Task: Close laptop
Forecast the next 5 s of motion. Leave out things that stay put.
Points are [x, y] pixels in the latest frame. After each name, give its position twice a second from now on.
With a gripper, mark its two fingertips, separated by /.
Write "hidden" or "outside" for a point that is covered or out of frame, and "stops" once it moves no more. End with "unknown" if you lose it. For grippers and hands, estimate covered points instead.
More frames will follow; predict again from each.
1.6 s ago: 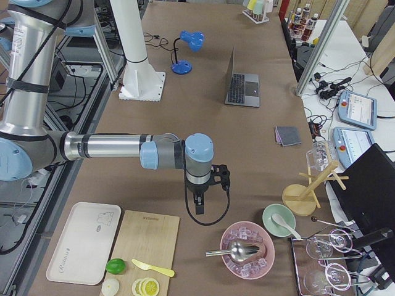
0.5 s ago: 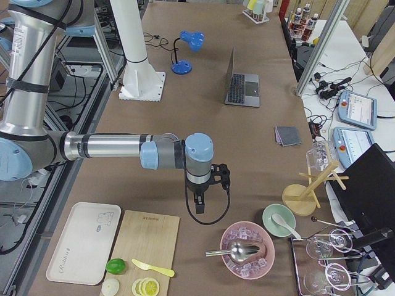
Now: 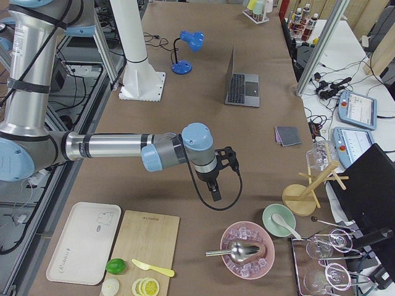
robot's left gripper: outside outside outside [242, 7]/[236, 10] [238, 21]/[233, 22] [232, 32]/[229, 34] [226, 35]/[224, 39] [227, 41]/[225, 46] [226, 47]/[224, 53] [226, 52]/[225, 53] [226, 53]/[226, 53]
robot's right gripper: [210, 178]/[217, 197] [215, 170]/[223, 189] [216, 148]/[224, 167] [217, 124]/[221, 141] [217, 103]/[218, 119] [214, 88]/[213, 102] [209, 79]/[207, 90] [208, 75]/[206, 84] [210, 74]/[209, 80] [212, 76]/[212, 76] [220, 76]/[220, 76]

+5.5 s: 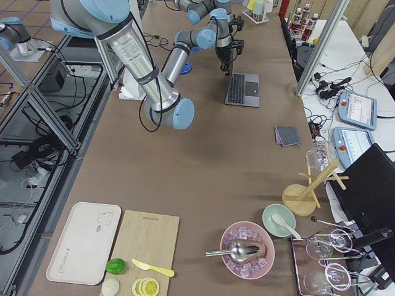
robot's left gripper: [228, 54]/[228, 54] [232, 54]/[232, 54] [239, 55]/[239, 55] [247, 58]/[247, 58] [251, 60]/[251, 60] [256, 63]/[256, 63] [258, 66]/[258, 66] [257, 72]/[257, 72] [256, 73]/[256, 73] [259, 70]/[259, 70] [253, 54]/[253, 55]
robot's right gripper: [227, 75]/[227, 75] [234, 74]/[234, 74] [239, 77]/[239, 77] [243, 78]/[243, 78] [250, 81]/[250, 81] [257, 85]/[257, 85] [259, 90]/[259, 90] [260, 95]/[260, 95] [260, 97]/[260, 97] [263, 92]/[263, 92] [255, 94]/[255, 97]

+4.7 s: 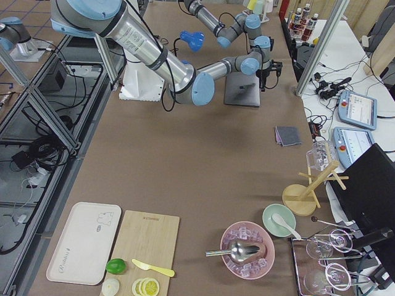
robot's left gripper: [259, 66]/[259, 66] [251, 46]/[250, 49] [248, 15]/[244, 21] outside/[237, 1] outside outside outside outside stops
robot's right gripper: [261, 91]/[261, 91] [252, 95]/[252, 102] [239, 112]/[243, 125] [222, 153]/[228, 170] [193, 192]/[195, 213] [184, 199]/[184, 222] [182, 200]/[181, 222] [182, 200]/[181, 222] [180, 201]/[179, 223] [177, 202]/[176, 224] [176, 201]/[174, 223]

